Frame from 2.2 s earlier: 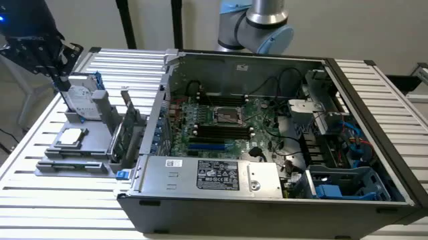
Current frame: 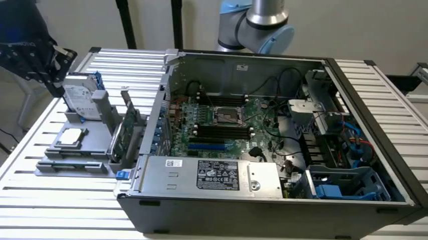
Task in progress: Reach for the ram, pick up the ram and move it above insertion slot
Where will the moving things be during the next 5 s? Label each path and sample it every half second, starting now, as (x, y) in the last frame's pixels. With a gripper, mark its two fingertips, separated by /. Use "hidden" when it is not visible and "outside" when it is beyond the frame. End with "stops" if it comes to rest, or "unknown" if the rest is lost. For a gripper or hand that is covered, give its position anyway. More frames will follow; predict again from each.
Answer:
gripper: (63, 93)/(63, 93) (56, 99)/(56, 99) (51, 104)/(51, 104) (48, 111)/(48, 111) (45, 116)/(44, 116) stops

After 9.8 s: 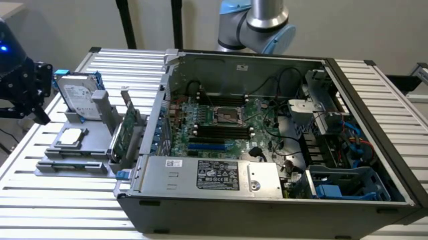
gripper: (45, 123)/(45, 123) (46, 123)/(45, 123) (46, 124)/(46, 124) (47, 125)/(46, 125) (47, 125)/(47, 125) (47, 125)/(47, 125) (49, 121)/(44, 130) (51, 122)/(45, 133) (53, 125)/(47, 136) (55, 129)/(49, 140) (57, 132)/(51, 143)

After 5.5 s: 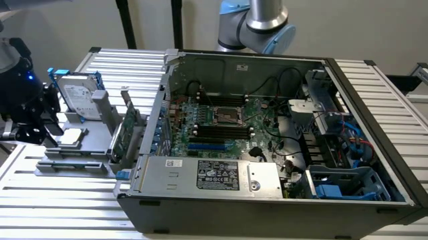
gripper: (59, 136)/(53, 147) (60, 139)/(55, 150) (62, 141)/(57, 153) (64, 144)/(59, 155) (66, 147)/(61, 158) (67, 149)/(63, 160) (69, 152)/(64, 163) (71, 155)/(66, 166) (72, 157)/(67, 168) (74, 160)/(69, 170) (75, 162)/(70, 172)

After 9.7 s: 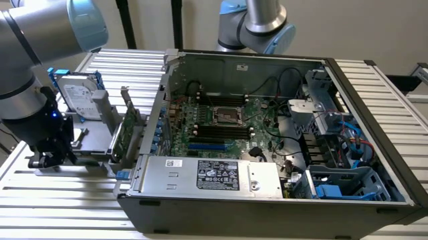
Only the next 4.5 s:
green RAM stick: (68, 162) (66, 159) (64, 155) (60, 149) (64, 143) (68, 136) (74, 129) (81, 121) (89, 112) (98, 103)
gripper: (72, 163)/(71, 165) (70, 161)/(70, 163) (67, 157)/(66, 159) (63, 151)/(63, 152) (64, 144)/(63, 146) (71, 137)/(71, 139) (79, 130)/(79, 131) (88, 122)/(88, 123) (98, 113)/(97, 115) (108, 104)/(108, 105)

